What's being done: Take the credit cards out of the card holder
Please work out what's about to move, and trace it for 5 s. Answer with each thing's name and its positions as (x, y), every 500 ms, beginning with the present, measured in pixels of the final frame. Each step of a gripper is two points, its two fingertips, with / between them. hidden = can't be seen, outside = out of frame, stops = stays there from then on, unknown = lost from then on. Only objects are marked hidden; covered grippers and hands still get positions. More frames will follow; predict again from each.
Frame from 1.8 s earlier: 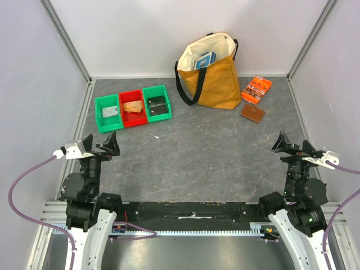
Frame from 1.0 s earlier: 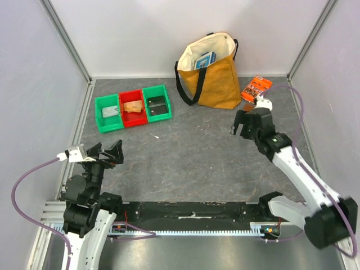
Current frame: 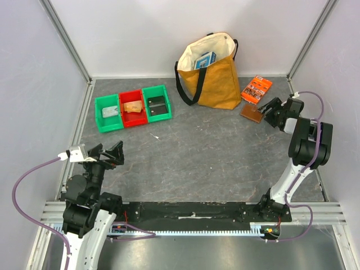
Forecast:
brown leather card holder: (251, 113) (247, 113) (234, 120) (213, 137) (208, 144) (205, 145) (203, 146) (204, 144) (206, 141) (194, 154) (187, 162)
robot's left gripper: (102, 143)/(120, 140) (102, 143)/(119, 140) (102, 143)/(119, 140) (102, 143)/(119, 140) (104, 143)/(121, 140) (106, 142)/(123, 140) (107, 142)/(124, 140) (107, 142)/(124, 140) (108, 142)/(124, 140) (108, 142)/(124, 140) (116, 142)/(133, 139)
robot's right gripper: (258, 110)/(265, 118) (256, 111)/(260, 115) (246, 120)/(246, 120) (222, 140)/(226, 142) (217, 135)/(227, 137) (206, 149)/(216, 148) (209, 151)/(218, 151) (209, 150)/(212, 150) (212, 138)/(212, 138) (189, 167)/(192, 163) (181, 161)/(194, 150)

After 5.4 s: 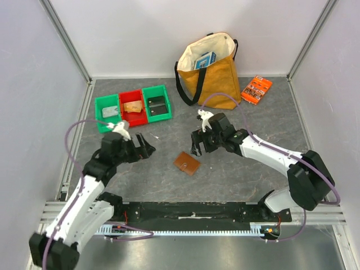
robot's left gripper: (140, 153)/(155, 149) (164, 169)/(179, 167) (176, 160)/(188, 158) (182, 150)/(194, 150) (178, 161)/(189, 161) (179, 160)/(189, 161) (182, 158)/(190, 159) (183, 160)/(189, 161) (186, 160)/(186, 160) (172, 162)/(172, 162) (172, 165)/(172, 165)
robot's right gripper: (192, 152)/(205, 145) (196, 151)/(208, 146) (192, 153)/(202, 149) (192, 162)/(200, 162) (194, 161)/(201, 161) (195, 161)/(199, 161) (197, 161)/(199, 161) (197, 161)/(198, 161) (197, 161)/(198, 161) (196, 161)/(199, 161) (186, 164)/(200, 157)

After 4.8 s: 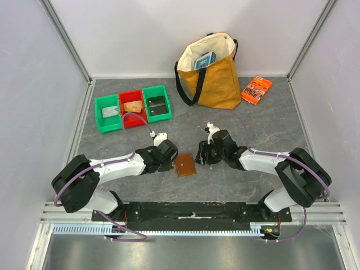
brown leather card holder: (185, 165) (190, 165) (191, 164) (191, 163) stops
robot's left gripper: (169, 166)/(169, 166) (174, 166)/(174, 166) (175, 166)/(175, 166) (175, 166)/(175, 166) (172, 166)/(172, 166) (165, 166)/(166, 165) (177, 148)/(183, 147) (194, 167)/(196, 167) (198, 167)/(199, 167) (189, 163)/(193, 163) (179, 163)/(184, 162)
robot's right gripper: (194, 161)/(203, 159) (184, 167)/(199, 158) (184, 168)/(198, 158) (188, 162)/(202, 152) (204, 152)/(215, 146) (204, 156)/(214, 152) (203, 158)/(212, 153) (201, 154)/(211, 150) (199, 148)/(202, 147) (201, 158)/(202, 158) (196, 158)/(197, 158)

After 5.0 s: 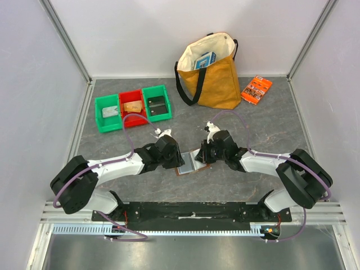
robot's left gripper: (179, 163)/(184, 163) (180, 164)/(184, 163) (180, 164)/(185, 163) (180, 164)/(185, 163) (179, 164)/(184, 163) (180, 154)/(184, 153) (178, 157)/(183, 156) (182, 159)/(187, 157) (187, 158)/(192, 157) (195, 155)/(199, 154) (200, 152)/(204, 150)
robot's right gripper: (196, 158)/(197, 158) (192, 161)/(194, 161) (192, 162)/(192, 162) (191, 162)/(191, 162) (191, 162)/(191, 162) (190, 162)/(190, 162) (190, 162)/(190, 162) (190, 163)/(191, 162) (194, 159)/(201, 158) (199, 159)/(205, 155) (196, 168)/(200, 165)

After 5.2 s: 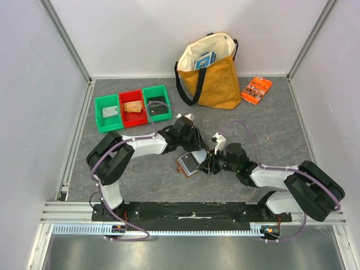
robot's left gripper: (201, 149)/(207, 147) (192, 139)/(202, 137) (182, 163)/(186, 163) (182, 167)/(183, 167) (177, 162)/(179, 162) (179, 163)/(181, 163) (180, 164)/(181, 164) (179, 163)/(183, 163) (179, 164)/(183, 163) stops
robot's right gripper: (197, 167)/(200, 165) (197, 162)/(200, 161) (194, 160)/(197, 159) stops

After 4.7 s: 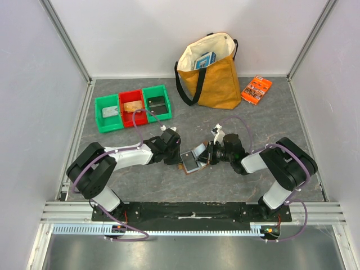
black credit card: (190, 161) (192, 160) (194, 160) (195, 160) (195, 159) (196, 159) (198, 157) (205, 151) (207, 143) (202, 141) (196, 147)
robot's left gripper: (182, 163)/(182, 163) (183, 162)/(183, 162) (183, 162)/(183, 162) (183, 162)/(183, 162) (183, 162)/(183, 162) (183, 162)/(183, 162) (182, 162)/(182, 162) (179, 161)/(179, 161) (169, 147)/(183, 148) (177, 134)/(188, 142) (190, 142)/(192, 144)
robot's right gripper: (195, 160)/(195, 160) (198, 159)/(198, 159) (202, 158)/(202, 158) (198, 158)/(200, 158) (199, 158)/(200, 158) (199, 157)/(199, 157) (202, 156)/(202, 156) (210, 150)/(210, 150) (212, 140)/(212, 140) (207, 139)/(207, 139) (201, 145)/(201, 145)

